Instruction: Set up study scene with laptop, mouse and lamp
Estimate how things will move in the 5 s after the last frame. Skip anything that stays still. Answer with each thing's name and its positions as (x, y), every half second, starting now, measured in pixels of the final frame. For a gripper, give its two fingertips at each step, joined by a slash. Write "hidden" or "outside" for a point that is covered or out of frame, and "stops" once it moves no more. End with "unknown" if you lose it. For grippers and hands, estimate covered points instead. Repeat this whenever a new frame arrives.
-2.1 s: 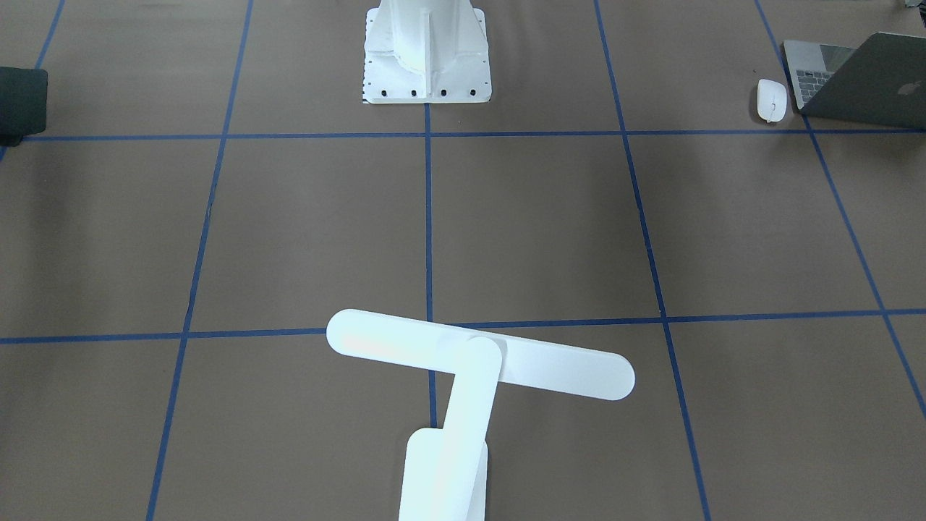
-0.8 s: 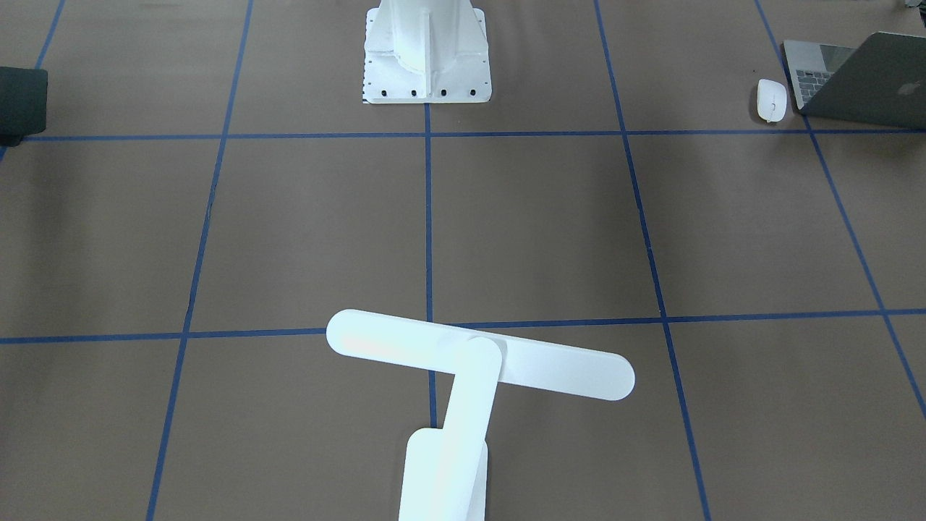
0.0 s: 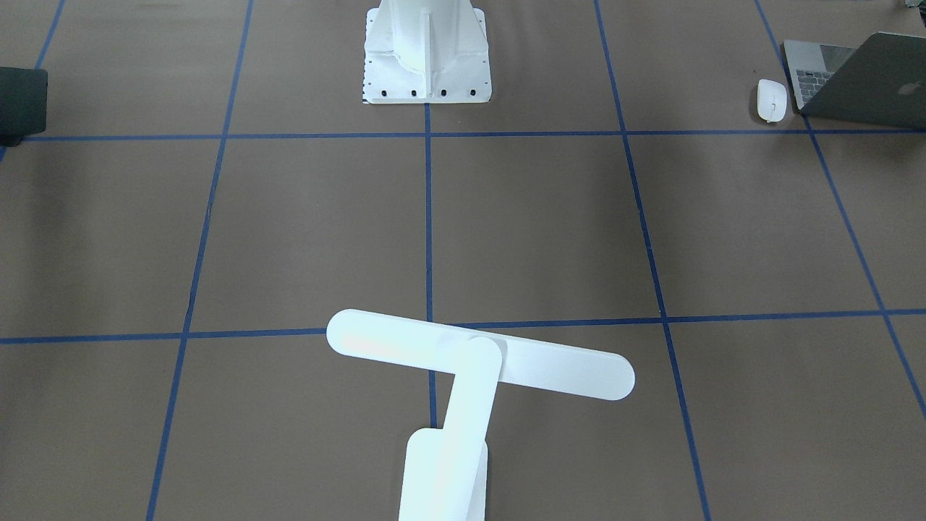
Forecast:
grey laptop: (870, 80) (870, 80) (870, 80) (870, 80) (870, 80) (870, 80) (870, 80) (870, 80) (875, 84) (884, 89) (895, 101)

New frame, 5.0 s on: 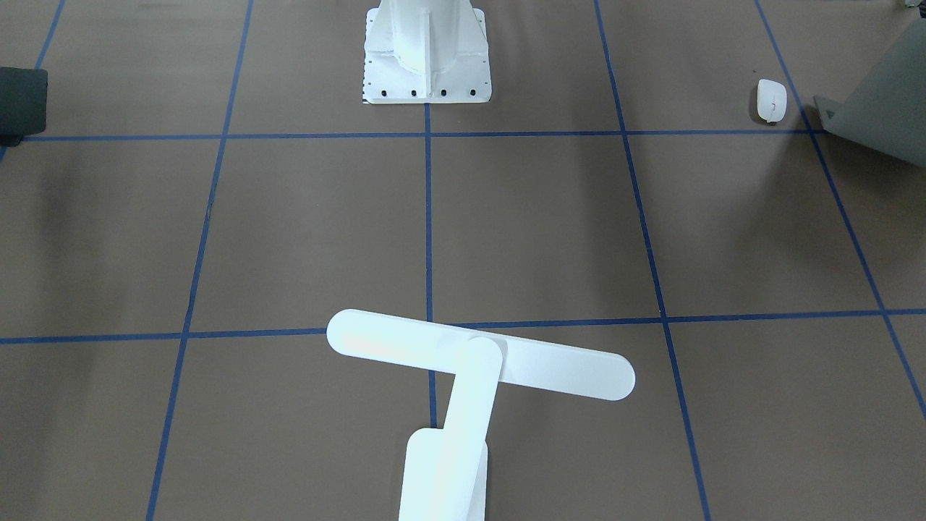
grey laptop: (896, 101) (819, 138) (743, 175) (666, 212) (535, 239) (468, 262) (431, 279) (433, 287) stops
robot's left gripper: outside outside (866, 166)/(867, 168) (645, 162)/(645, 164) (474, 197)/(474, 200) (414, 231)/(414, 234) (405, 278)/(405, 281) (420, 301)/(420, 304) (429, 307)/(429, 310) (440, 288)/(437, 324) (516, 233)/(506, 280)

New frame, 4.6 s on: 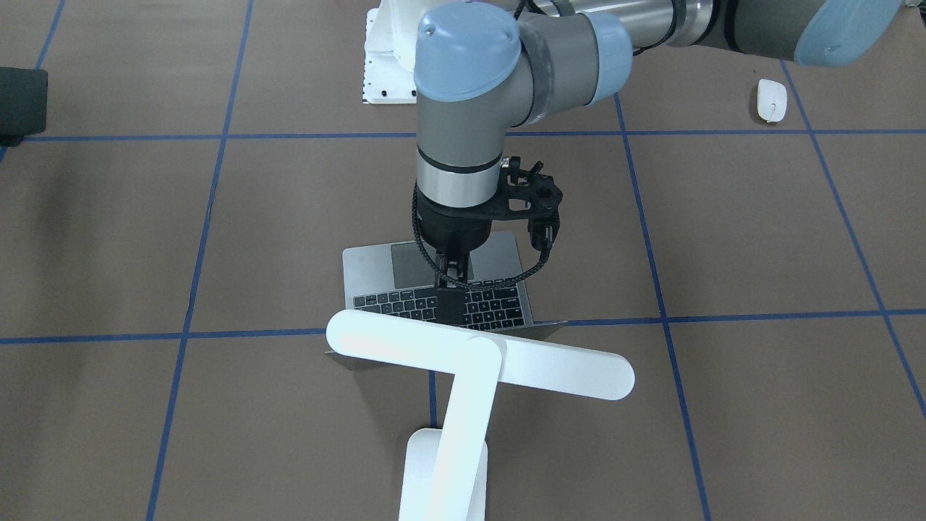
robot's left gripper: (445, 279)/(442, 325) (537, 221)/(523, 264) (635, 179)/(596, 204) (679, 184)/(631, 200) (679, 186)/(630, 202) (675, 185)/(626, 201) (672, 185)/(623, 201) (670, 187)/(622, 204) (669, 195)/(623, 214) stops
robot's right gripper: outside outside outside outside (18, 138)/outside (18, 133)/outside (17, 128)/outside (15, 126)/outside (6, 120)/outside outside outside

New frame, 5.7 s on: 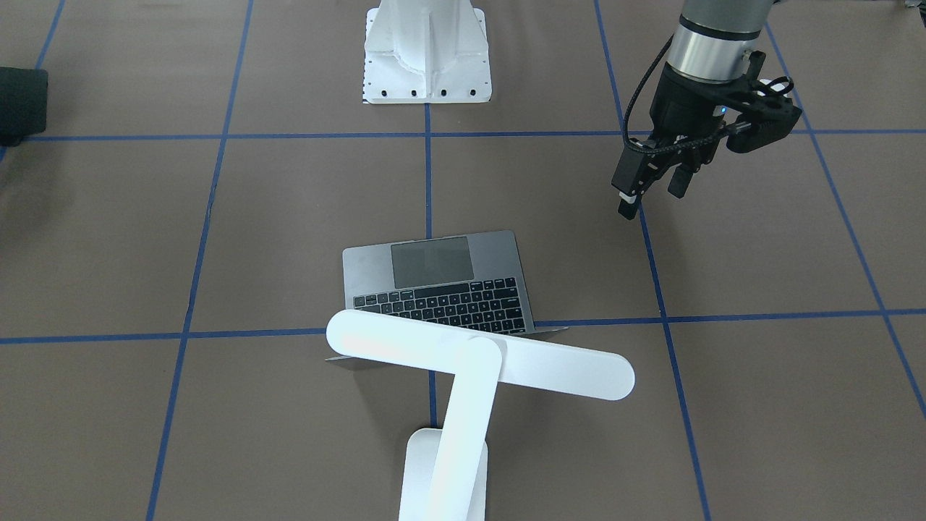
robot's left gripper: (674, 195)/(628, 214) (674, 192)/(627, 210) (672, 191)/(625, 209) (668, 186)/(620, 202) (667, 184)/(619, 200) (666, 182)/(618, 198) (666, 177)/(619, 192) stops

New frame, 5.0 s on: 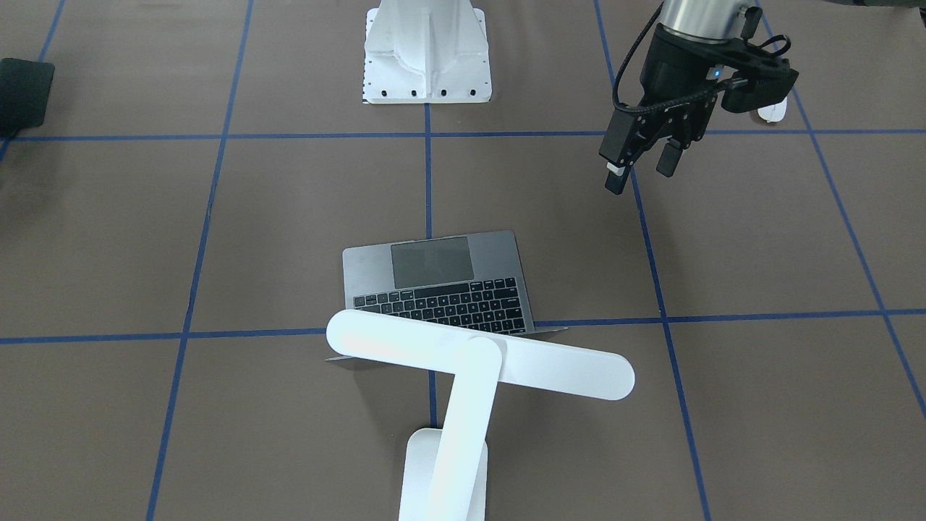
black mouse pad: (20, 95) (20, 95) (20, 95) (20, 95) (20, 96) (20, 96) (20, 97) (21, 98) (27, 108) (43, 136) (66, 178)
robot's left gripper: (662, 176)/(614, 191) (662, 167)/(614, 182) (662, 161)/(613, 176) (663, 159)/(614, 174) (661, 158)/(612, 172) (660, 158)/(611, 172) (660, 158)/(611, 172) (658, 157)/(609, 171) (657, 156)/(608, 170) (651, 152)/(604, 167) (650, 152)/(603, 168)
robot's right gripper: outside outside outside (3, 75)/outside (12, 77)/(4, 115) (17, 78)/(8, 115) (20, 84)/(15, 106) (19, 94)/(19, 94) (29, 90)/(28, 90) (29, 107)/(28, 107) (35, 150)/(35, 151)

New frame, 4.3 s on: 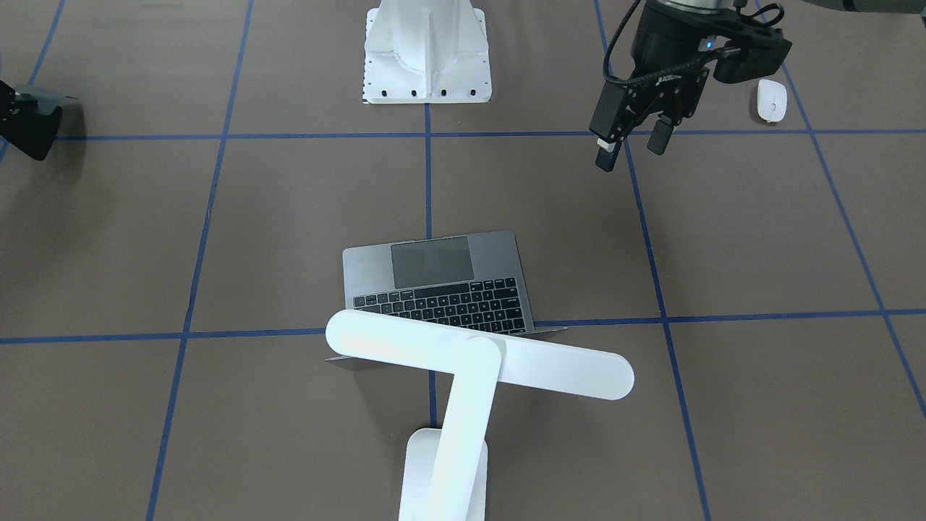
black mouse pad: (35, 120) (58, 163) (81, 206) (124, 232) (187, 240) (227, 252) (245, 266) (249, 273) (252, 279) stops
robot's right gripper: (34, 95)/(33, 96) (28, 132)/(28, 132) (68, 183)/(68, 184) (135, 224)/(135, 224) (191, 243)/(190, 243) (231, 261)/(230, 262) (254, 279)/(253, 280) (271, 287)/(261, 293) (292, 284)/(259, 302) (299, 293)/(263, 310) (240, 300)/(203, 319)

